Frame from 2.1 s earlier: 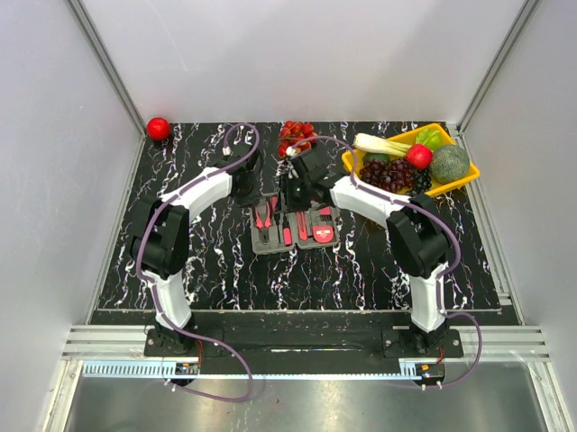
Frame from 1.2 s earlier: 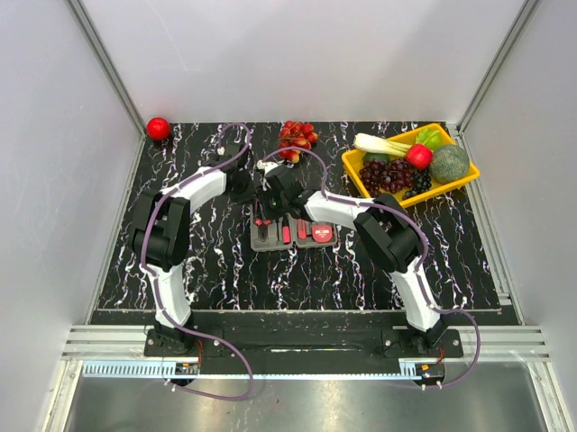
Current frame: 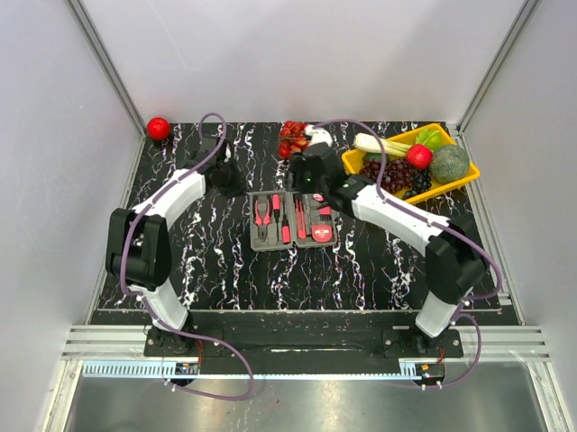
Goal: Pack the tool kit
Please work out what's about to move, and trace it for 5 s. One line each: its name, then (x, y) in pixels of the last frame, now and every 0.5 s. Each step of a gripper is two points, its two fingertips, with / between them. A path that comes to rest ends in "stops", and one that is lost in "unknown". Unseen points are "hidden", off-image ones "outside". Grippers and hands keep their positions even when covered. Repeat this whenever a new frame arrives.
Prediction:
grey tool kit case: (293, 219) (293, 219) (293, 219) (294, 218) (295, 216) (298, 210) (301, 203) (301, 202) (300, 205) stops
robot's left gripper: (246, 192)/(251, 190) (248, 216)/(255, 212) (249, 216)/(255, 213) (252, 214)/(254, 213) (245, 216)/(256, 212) (236, 208)/(251, 202) (243, 224)/(253, 218) (261, 223)/(270, 217) stops
robot's right gripper: (286, 180)/(301, 179) (328, 209)/(343, 211) (332, 213)/(347, 216) (336, 211)/(343, 213) (339, 207)/(339, 207) (338, 192)/(338, 192) (332, 180)/(332, 180) (318, 175)/(318, 175) (308, 177)/(308, 177) (303, 180)/(303, 180) (279, 188)/(292, 187)

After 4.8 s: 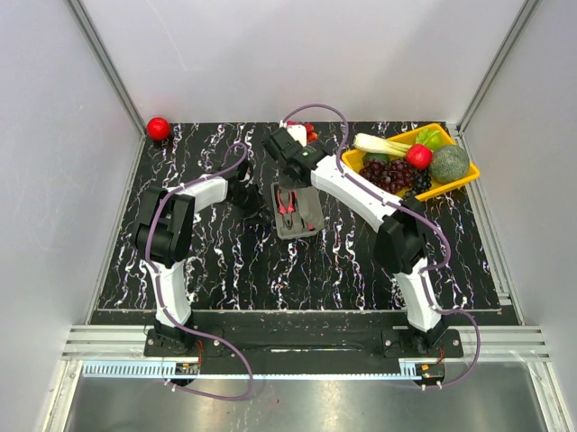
robot's left gripper: (265, 223)/(273, 218) (245, 224)/(252, 219) (253, 209)/(261, 202) (268, 204)/(276, 198) (273, 204)/(280, 200) (270, 207)/(281, 200) (273, 209)/(283, 200) (278, 207)/(284, 199) (276, 208)/(283, 198) (232, 199)/(254, 185) (190, 214)/(219, 208)
robot's right gripper: (288, 184)/(296, 184) (278, 189)/(290, 188) (304, 201)/(326, 200) (300, 207)/(326, 203) (296, 208)/(322, 205) (295, 211)/(320, 209) (294, 211)/(316, 211) (299, 209)/(315, 210) (298, 208)/(316, 209) (300, 187)/(327, 187) (356, 172)/(390, 178)

